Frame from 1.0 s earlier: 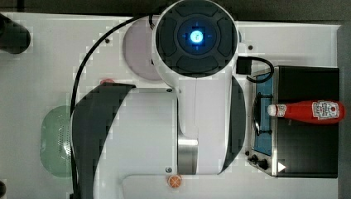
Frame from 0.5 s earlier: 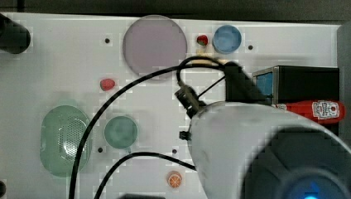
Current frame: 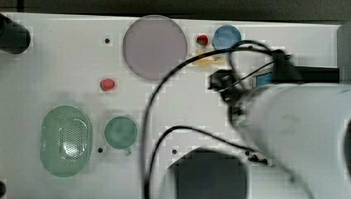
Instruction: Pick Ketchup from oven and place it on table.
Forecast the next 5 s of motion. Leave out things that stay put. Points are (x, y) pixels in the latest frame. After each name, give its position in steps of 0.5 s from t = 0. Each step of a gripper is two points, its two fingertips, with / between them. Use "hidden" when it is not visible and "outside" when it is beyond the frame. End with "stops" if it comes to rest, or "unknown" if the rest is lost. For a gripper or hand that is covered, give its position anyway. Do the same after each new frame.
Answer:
red ketchup bottle: (309, 112) (309, 112) (309, 112) (309, 112) (307, 113) (309, 113) (304, 114) (261, 80) (228, 66) hidden hidden
gripper: (242, 126)/(220, 88) (303, 120)/(294, 84) (335, 131)/(332, 98) (326, 125)/(325, 96) (319, 129)/(319, 102) (322, 124)/(324, 105) (317, 128)/(317, 108) (293, 87)/(289, 62) (214, 68)/(201, 45) (180, 91)/(164, 73) (183, 108)/(171, 93)

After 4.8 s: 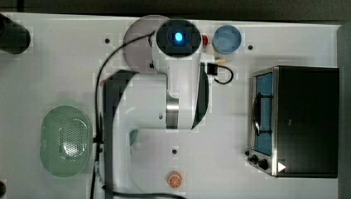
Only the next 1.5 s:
gripper: (181, 95)/(167, 79) (188, 118)/(176, 104) (190, 122)/(178, 107) (188, 121)/(173, 102)

